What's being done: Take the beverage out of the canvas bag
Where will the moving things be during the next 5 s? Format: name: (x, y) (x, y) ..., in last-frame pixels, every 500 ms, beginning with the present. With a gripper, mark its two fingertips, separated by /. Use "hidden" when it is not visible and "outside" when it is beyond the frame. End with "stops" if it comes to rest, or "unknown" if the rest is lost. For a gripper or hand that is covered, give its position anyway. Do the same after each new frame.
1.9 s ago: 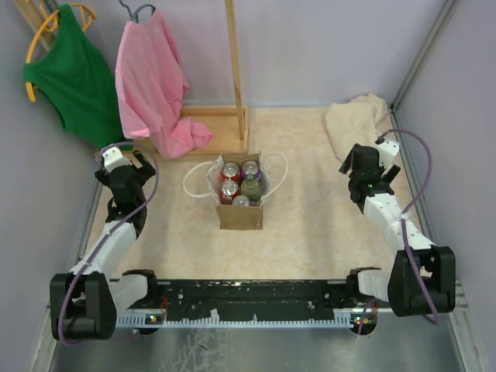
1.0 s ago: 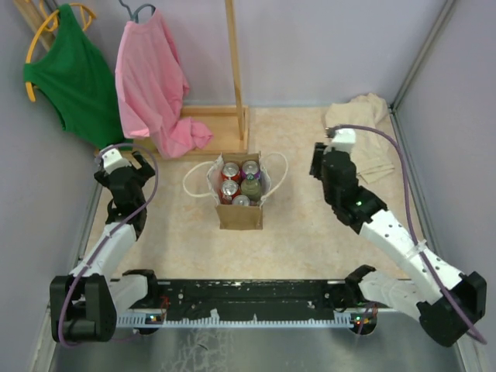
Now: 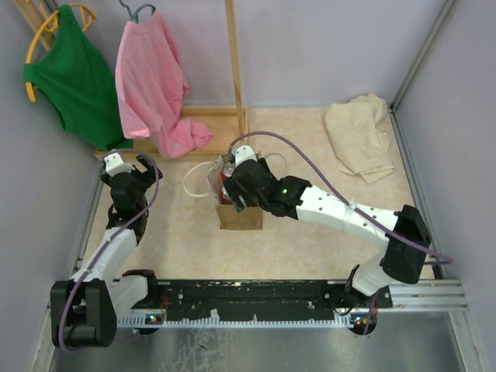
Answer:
purple soda can: (241, 206) hidden hidden hidden hidden hidden hidden hidden hidden (240, 195) hidden
robot's right gripper: (237, 197)/(258, 184) (230, 204)/(254, 191) (229, 210)/(253, 198) (230, 213)/(252, 202) (234, 212)/(251, 204) (234, 212)/(250, 203) (234, 212)/(251, 203) (236, 211)/(252, 201) (233, 204)/(250, 193) (231, 194)/(249, 183) (238, 159)/(258, 148)

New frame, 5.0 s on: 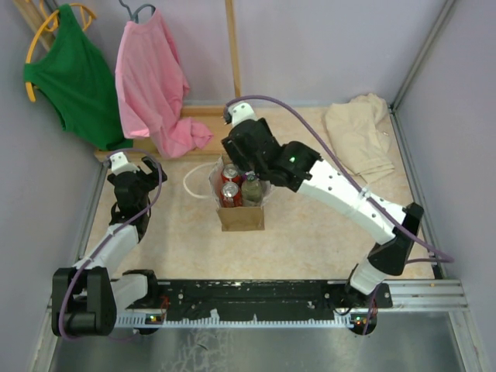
robot's right gripper: (242, 155)/(262, 144) (325, 119)/(347, 117) (321, 151)/(340, 150) (312, 155)/(330, 154) (312, 153)/(330, 153) (313, 151)/(339, 151) (289, 100)/(322, 97) (239, 160)/(263, 147) (237, 175)/(259, 164) (240, 189)/(260, 177) (244, 196)/(262, 185)

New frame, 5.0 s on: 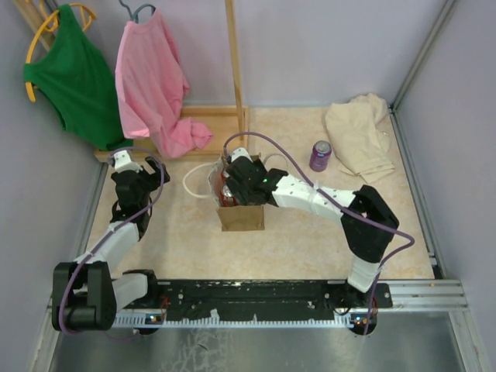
clear glass bottle: hidden hidden hidden hidden (251, 177) hidden hidden hidden (298, 139) (295, 147) (293, 154)
robot's left gripper: (140, 175)/(162, 165) (141, 176)/(163, 165) (143, 176)/(165, 166) (144, 176)/(166, 166) (145, 176)/(167, 166) (146, 175)/(168, 166) (147, 175)/(169, 166) stops
robot's right gripper: (244, 196)/(262, 185) (243, 195)/(261, 185) (244, 196)/(261, 185) (245, 195)/(263, 185) (243, 176)/(262, 164) (241, 158)/(261, 145) (259, 117)/(282, 106) (309, 112)/(332, 107) (289, 139)/(309, 132) (285, 149)/(304, 142) (284, 159)/(302, 153)

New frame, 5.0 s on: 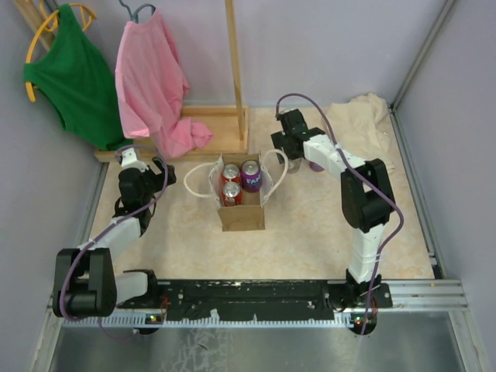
robot's right gripper: (284, 158)/(302, 152) (285, 156)/(303, 150) (282, 154)/(306, 146) (283, 121)/(312, 114) (248, 115)/(272, 105) (238, 153)/(252, 144) (234, 171)/(249, 160) (239, 177)/(255, 166) (243, 178)/(261, 166) (244, 182)/(263, 169) (247, 181)/(261, 171)

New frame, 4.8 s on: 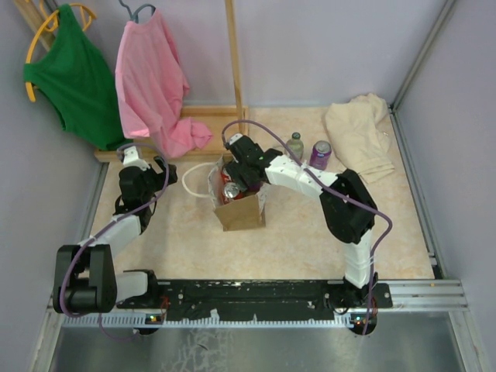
purple soda can: (251, 176) (251, 176) (252, 175) (249, 163) hidden hidden hidden (322, 180) stops
robot's right gripper: (245, 183)/(263, 170) (247, 180)/(261, 170) (247, 182)/(261, 171) (241, 163)/(257, 152) (241, 142)/(260, 130) (274, 122)/(297, 113) (327, 146)/(349, 144) (316, 174)/(336, 173) (315, 177)/(333, 176) (315, 178)/(333, 178) (312, 177)/(339, 179)

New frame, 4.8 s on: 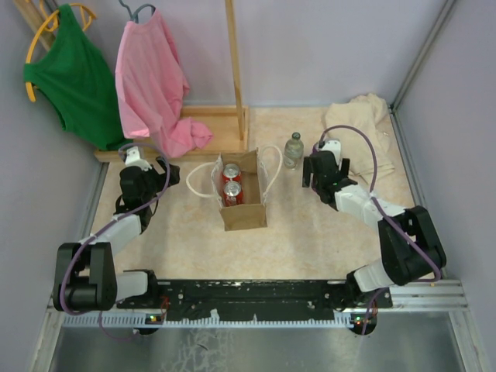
robot's right gripper: (312, 177)/(338, 179) (321, 157)/(347, 160) (269, 123)/(299, 117) (233, 171)/(259, 156) (224, 190)/(247, 175) (219, 192)/(243, 177) (221, 198)/(244, 184) (226, 201)/(243, 191) (227, 201)/(243, 191) (233, 201)/(249, 190) (227, 182)/(244, 172)

